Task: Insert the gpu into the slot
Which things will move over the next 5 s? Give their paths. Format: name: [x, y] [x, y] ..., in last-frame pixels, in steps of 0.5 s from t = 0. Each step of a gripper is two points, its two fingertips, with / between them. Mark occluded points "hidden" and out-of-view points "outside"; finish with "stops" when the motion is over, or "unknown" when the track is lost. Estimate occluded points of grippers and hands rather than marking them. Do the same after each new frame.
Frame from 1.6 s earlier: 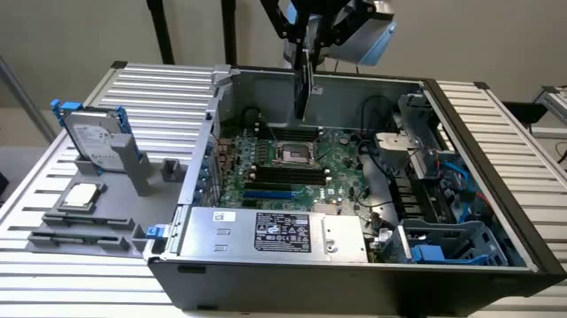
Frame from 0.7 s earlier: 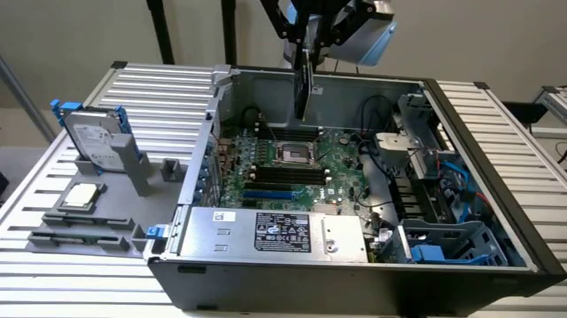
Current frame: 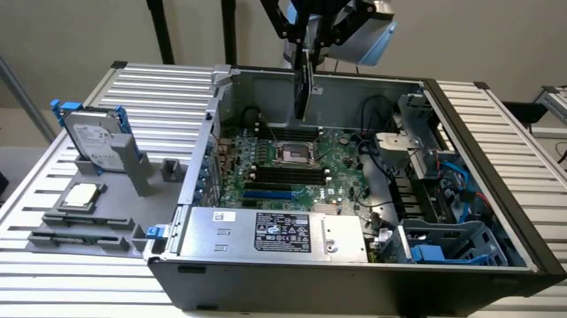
gripper: [309, 67]/[297, 66] [308, 67]/[296, 66] [307, 67]/[295, 67] [306, 68]/[295, 69] [305, 69]/[294, 70] [304, 69]/[294, 71] [303, 70]/[293, 72] [303, 71]/[293, 74] [302, 73]/[293, 76] [301, 76]/[293, 80] [301, 78]/[294, 83]

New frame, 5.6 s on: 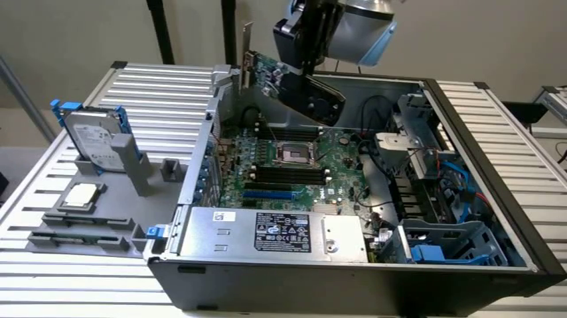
graphics card with black cooler: [293, 87] [293, 89] [291, 92] [291, 95] [291, 97] [291, 99] [290, 104] [290, 110] [290, 117] [288, 126] [286, 135]
gripper: [301, 81]/[295, 86] [301, 83]/[296, 89] [301, 85]/[297, 91] [301, 88]/[298, 94] [300, 90]/[299, 96] [300, 90]/[299, 97] [299, 91]/[299, 98] [299, 97]/[299, 105] [298, 107]/[299, 114] [298, 118]/[298, 126] [295, 127]/[295, 135]

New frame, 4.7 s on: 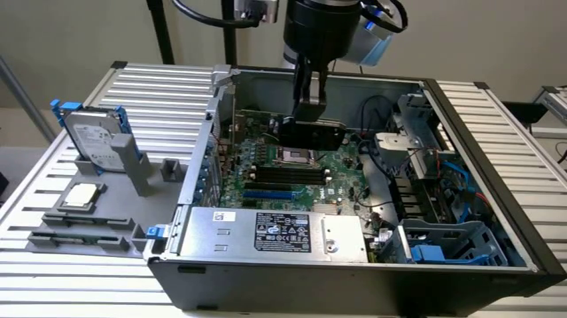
graphics card with black cooler: [288, 131] [284, 137] [280, 144] [277, 147] [275, 151] [273, 155] [272, 158] [271, 162] [269, 166] [268, 168] [267, 171]
gripper: [297, 122]/[297, 130] [293, 129]/[293, 138] [287, 134]/[287, 142] [285, 138]/[285, 147] [282, 143]/[282, 151] [281, 147]/[281, 155] [281, 151]/[281, 159] [280, 154]/[280, 163] [278, 158]/[278, 166] [276, 161]/[276, 169] [275, 163]/[274, 171]

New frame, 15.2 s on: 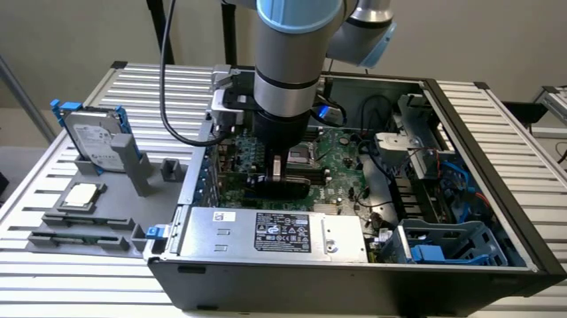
gripper: [270, 178]/[270, 186] [270, 179]/[270, 187] [270, 178]/[270, 186] [270, 168]/[270, 179] [270, 160]/[270, 171] [263, 164]/[263, 165] [257, 165]/[257, 165] [250, 165]/[250, 165] [240, 165]/[240, 165] [228, 164]/[228, 164] [226, 163]/[226, 163]

